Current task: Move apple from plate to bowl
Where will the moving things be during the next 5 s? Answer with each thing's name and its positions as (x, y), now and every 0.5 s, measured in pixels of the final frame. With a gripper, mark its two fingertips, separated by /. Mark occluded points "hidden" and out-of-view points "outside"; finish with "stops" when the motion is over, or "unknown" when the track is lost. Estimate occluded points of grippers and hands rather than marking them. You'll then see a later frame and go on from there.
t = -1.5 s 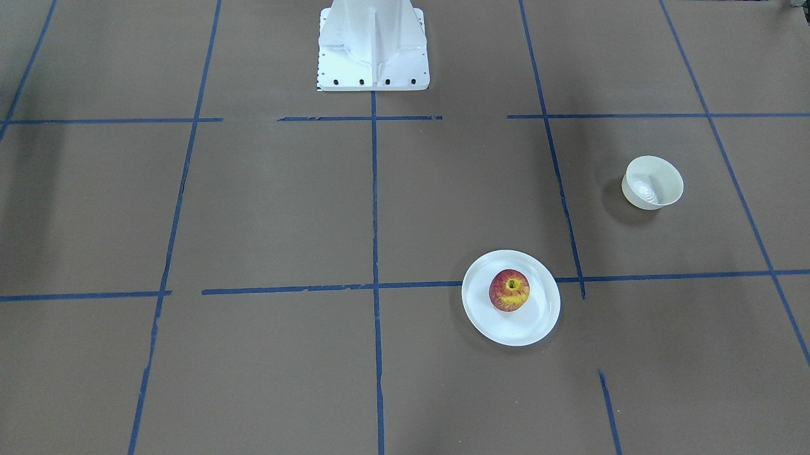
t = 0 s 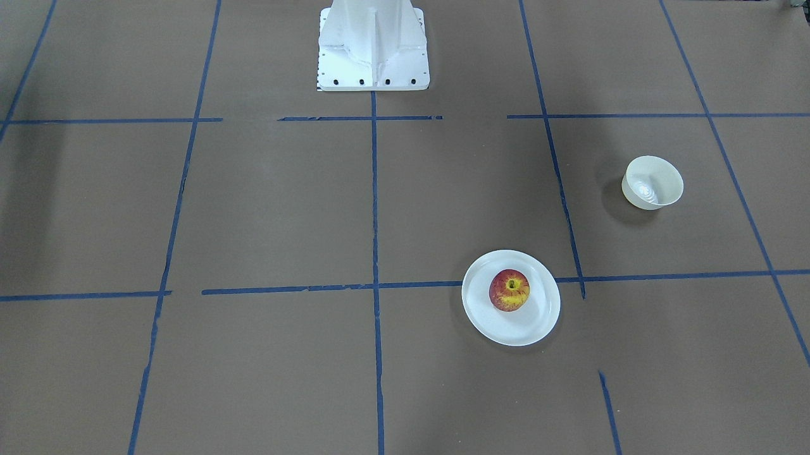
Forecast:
red-yellow apple: (509, 291) (509, 291) (509, 291) (509, 291) (509, 291) (509, 291) (509, 291) (509, 291) (509, 291) (516, 286) (572, 247)
robot's left gripper: outside/(796, 135) (733, 171)/(678, 161) (611, 194)/(560, 186) (551, 233)/(505, 229) (522, 259)/(476, 260) (527, 274)/(481, 276) (529, 281)/(484, 283) (531, 285)/(486, 287) (529, 290)/(487, 292) (522, 294)/(488, 295) (566, 270)/(531, 270)

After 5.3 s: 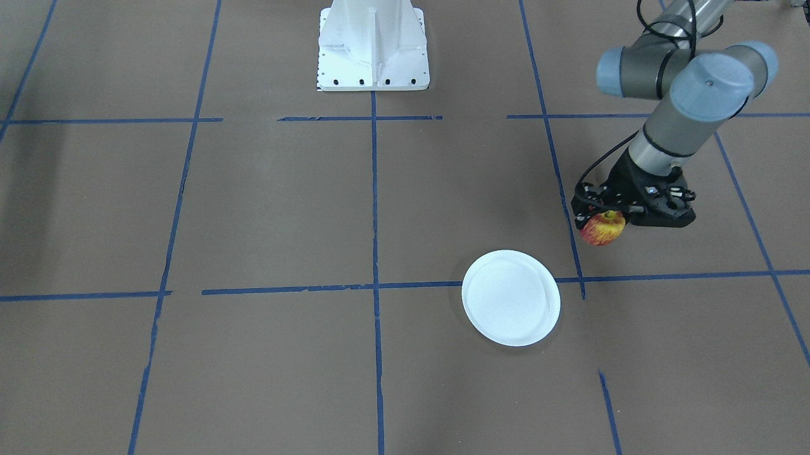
red-yellow apple: (602, 226) (659, 192) (711, 160) (703, 168) (694, 176) (679, 177) (666, 178) (656, 177) (648, 175) stops
robot's left gripper: (612, 231)/(577, 229) (706, 177)/(670, 175) (724, 165)/(690, 161) (716, 170)/(683, 167) (706, 179)/(674, 177) (686, 180)/(655, 177) (681, 182)/(651, 179) (670, 181)/(641, 177) (674, 180)/(637, 174) (686, 155)/(647, 146) (789, 151)/(744, 143)

